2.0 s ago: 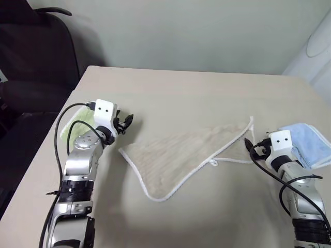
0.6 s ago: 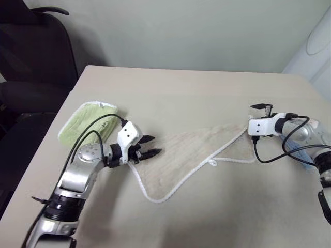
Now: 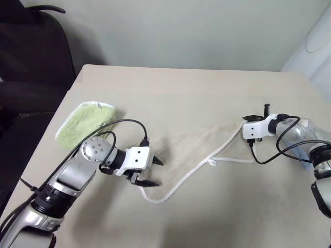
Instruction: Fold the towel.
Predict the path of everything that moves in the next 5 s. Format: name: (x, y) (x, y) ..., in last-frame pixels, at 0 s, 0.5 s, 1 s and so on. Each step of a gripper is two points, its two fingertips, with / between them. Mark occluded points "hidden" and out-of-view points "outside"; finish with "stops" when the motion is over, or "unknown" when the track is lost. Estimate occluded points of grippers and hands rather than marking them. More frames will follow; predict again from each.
beige towel with white trim: (185, 154) (185, 154) (185, 154) (200, 133) (209, 101) (209, 132) (199, 136) (200, 139) (200, 139) (191, 138) (185, 140)
left gripper: (163, 165)/(159, 185) (166, 184)/(153, 211) (164, 195)/(162, 198) (171, 118)/(171, 121) (153, 66)/(153, 68) (144, 134)/(145, 136) (139, 120)/(141, 124) (133, 124)/(145, 139) (161, 119)/(172, 138) (168, 133)/(172, 154) (163, 141)/(169, 161)
right gripper: (244, 135)/(242, 118) (243, 129)/(241, 122) (244, 127)/(243, 125) (260, 112)/(260, 110) (287, 100)/(288, 98) (284, 129)/(284, 127) (261, 122)/(262, 117) (270, 129)/(274, 108) (264, 144)/(264, 141) (254, 143)/(248, 127) (227, 139)/(225, 129)

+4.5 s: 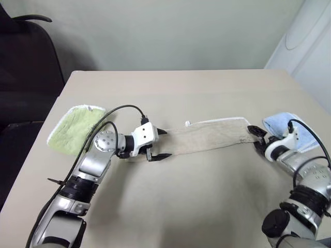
beige towel with white trim: (191, 138) (185, 140) (180, 141) (178, 141) (178, 141) (178, 141) (178, 141) (176, 142) (174, 142) (171, 143) (171, 143)
left gripper: (168, 133)/(172, 154) (163, 141)/(169, 161) (159, 148)/(166, 168) (145, 150)/(155, 161) (145, 162)/(147, 161) (147, 158)/(151, 153) (146, 150)/(148, 147) (142, 130)/(144, 128) (140, 126)/(143, 123) (132, 147)/(135, 143) (132, 155)/(136, 151)
right gripper: (254, 143)/(248, 127) (227, 139)/(225, 129) (200, 135)/(202, 131) (189, 142)/(201, 131) (206, 137)/(209, 136) (202, 136)/(205, 135) (199, 137)/(202, 136) (198, 136)/(200, 135) (195, 135)/(197, 134) (191, 133)/(194, 132) (190, 133)/(193, 132)

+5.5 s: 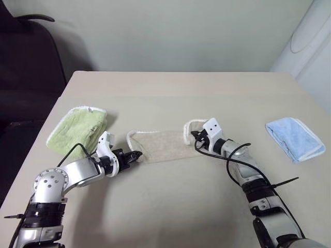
beige towel with white trim: (173, 143) (186, 130) (209, 132) (214, 137) (217, 138) (218, 140) (219, 140) (220, 141) (219, 141) (212, 138) (217, 136)
left gripper: (141, 154)/(142, 153) (156, 117)/(157, 115) (219, 128)/(221, 126) (231, 124)/(233, 122) (207, 119)/(209, 119) (207, 136)/(206, 139) (187, 121)/(188, 123) (160, 99)/(161, 100) (158, 106)/(160, 106) (158, 111)/(160, 111) (159, 114)/(161, 115)
right gripper: (191, 133)/(193, 132) (197, 134)/(199, 133) (237, 119)/(239, 118) (252, 116)/(254, 115) (229, 120)/(231, 119) (208, 136)/(210, 134) (211, 132)/(217, 129) (218, 128)/(228, 125) (225, 135)/(230, 138) (213, 138)/(217, 142) (219, 136)/(221, 138)

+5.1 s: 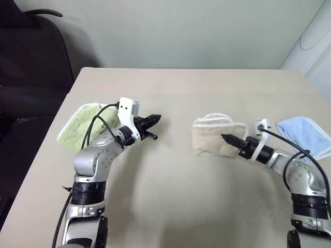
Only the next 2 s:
beige towel with white trim: (218, 136) (271, 131) (314, 133) stops
left gripper: (159, 115)/(161, 116) (166, 118)/(168, 119) (171, 120)/(173, 120) stops
right gripper: (221, 135)/(223, 137) (273, 131)/(274, 134) (318, 133)/(320, 138) (329, 133)/(330, 139) (329, 133)/(330, 139)

